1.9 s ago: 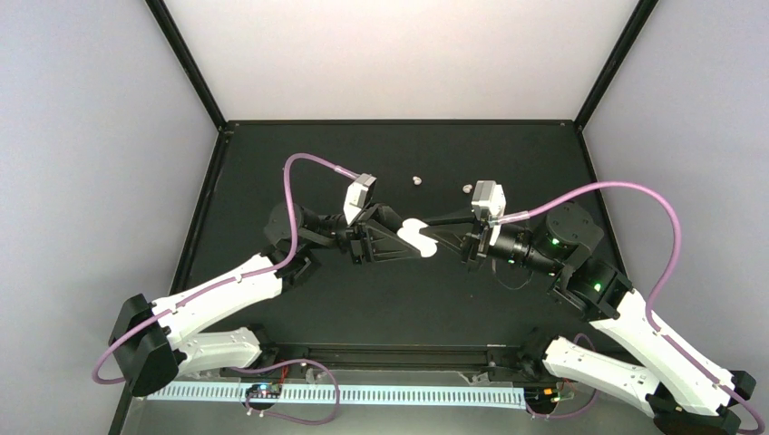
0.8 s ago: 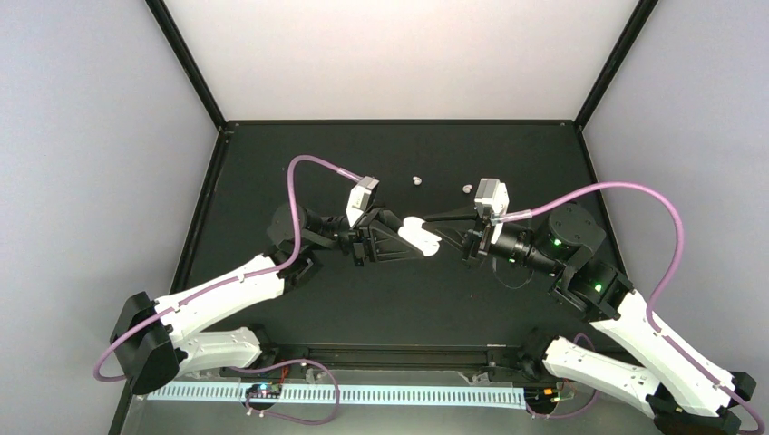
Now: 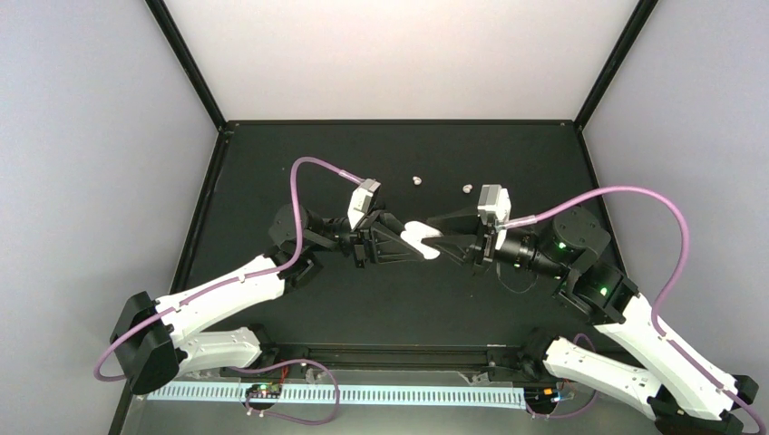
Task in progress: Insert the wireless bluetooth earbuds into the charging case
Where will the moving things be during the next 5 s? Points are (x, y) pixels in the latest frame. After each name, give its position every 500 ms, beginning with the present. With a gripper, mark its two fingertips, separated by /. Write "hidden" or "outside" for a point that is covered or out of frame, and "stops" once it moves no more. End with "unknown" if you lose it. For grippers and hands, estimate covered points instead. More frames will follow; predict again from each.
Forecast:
white charging case: (421, 240) (413, 252) (408, 260) (408, 261) (410, 261) (417, 253) (414, 249) (409, 247) stops
left gripper: (411, 233)/(425, 258) (404, 244)/(415, 269) (401, 253)/(408, 277) (401, 254)/(408, 278) (402, 254)/(409, 279) (404, 243)/(411, 287) (404, 235)/(412, 277) (403, 233)/(412, 266) stops
right gripper: (427, 220)/(422, 240) (423, 229)/(419, 253) (417, 237)/(414, 258) (413, 244)/(410, 257) (413, 248)/(411, 255) (423, 240)/(421, 247) (420, 235)/(418, 244) (415, 232)/(412, 241) stops

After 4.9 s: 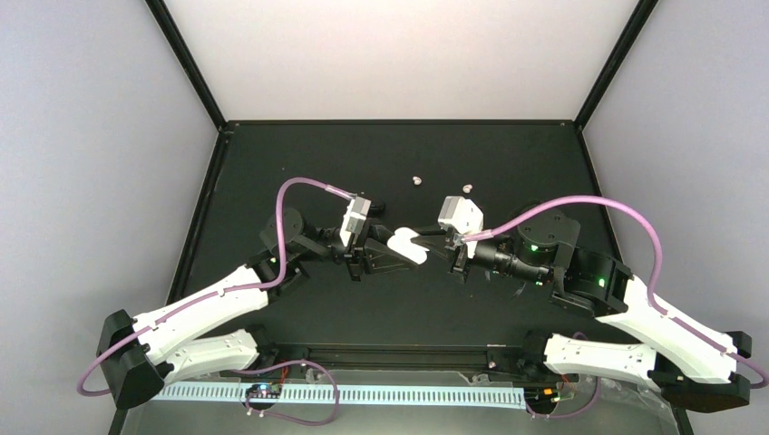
white charging case: (407, 245) (398, 247) (382, 248) (362, 249) (355, 251) stops
white earbud: (467, 189) (467, 189) hidden hidden (467, 189) (467, 189) (465, 189) (464, 190) (462, 191) (447, 206) (421, 234)
left gripper: (401, 237)/(412, 264) (389, 239)/(403, 266) (375, 243)/(389, 267) (358, 247)/(372, 268) (352, 250)/(367, 269) stops
right gripper: (413, 231)/(411, 239) (413, 222)/(404, 250) (425, 211)/(419, 241) (446, 198)/(448, 217) (460, 179)/(466, 198) (463, 171)/(470, 191) (461, 174)/(468, 191) (458, 178)/(467, 190) (456, 182)/(464, 191) (442, 200)/(450, 206) (417, 229)/(424, 233)

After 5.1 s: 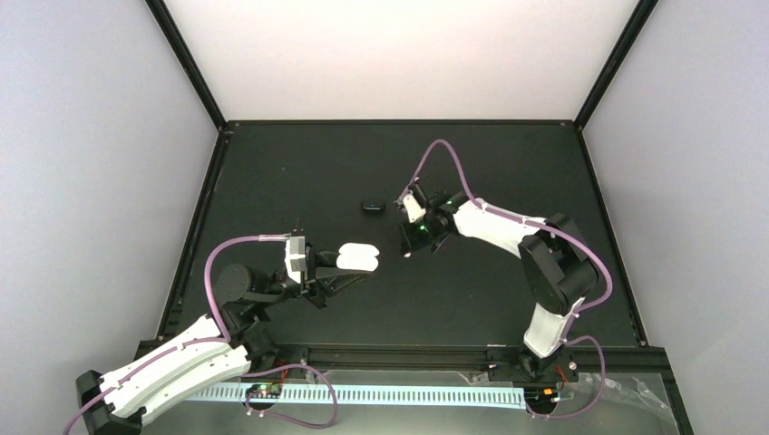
white charging case: (357, 257) (358, 257) (358, 257) (358, 257) (358, 257) (358, 257) (358, 257) (358, 257) (358, 257) (357, 259) (368, 268)
white earbud: (407, 254) (396, 260) (394, 262) (394, 262) (394, 263) (393, 266) (392, 270) (394, 274) (400, 266) (422, 235) (415, 261)
right gripper: (402, 249)/(411, 252) (405, 260)/(411, 269) (396, 252)/(404, 256) (391, 248)/(400, 250) (391, 256)/(401, 256) (390, 261)/(399, 262) (388, 266)/(397, 268) (390, 270)/(398, 272) (396, 263)/(403, 266) (421, 229)/(423, 239) (416, 255)/(417, 265)

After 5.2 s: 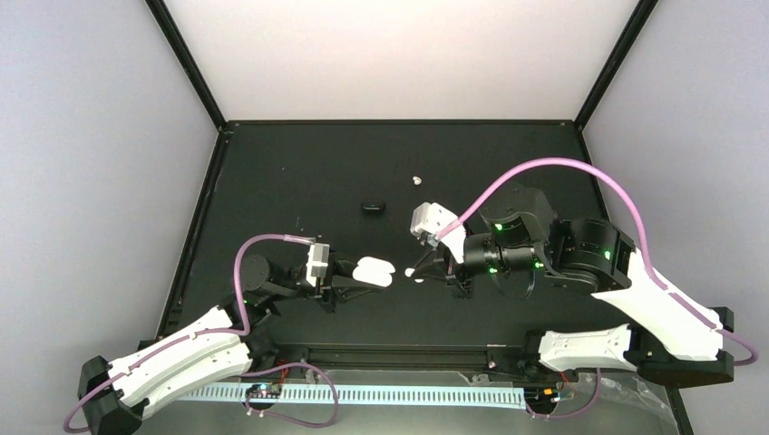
white earbud: (412, 274) (389, 279) (372, 273) (370, 273) (369, 273) (369, 271) (368, 270) (368, 269) hidden hidden hidden
right gripper: (413, 268)/(413, 278) (391, 275)/(390, 285) (374, 272)/(373, 283) (372, 272)/(371, 282) (371, 271)/(370, 282) (371, 270)/(369, 281) (371, 270)/(368, 281) (373, 269)/(369, 282) (380, 272)/(374, 285) (386, 275)/(378, 286) (384, 267)/(379, 274)

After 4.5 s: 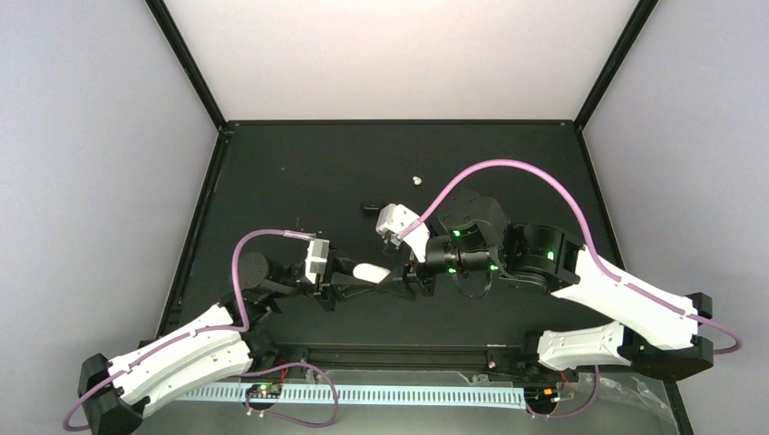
white charging case: (373, 274) (370, 270) (368, 267) (367, 264) (364, 261) (362, 262) (362, 263) stops
white earbud: (417, 180) (417, 180) (417, 180) (417, 180) (417, 180) (417, 180) (417, 180) (416, 181) (415, 181) (423, 189) (427, 192)
right gripper: (387, 275)/(379, 286) (383, 266)/(379, 273) (380, 259)/(378, 264) (387, 240)/(386, 246) (411, 193)/(413, 201) (416, 178)/(421, 188) (415, 175)/(423, 183) (414, 175)/(421, 182) (412, 176)/(419, 184) (428, 197)/(430, 208) (426, 196)/(434, 206)

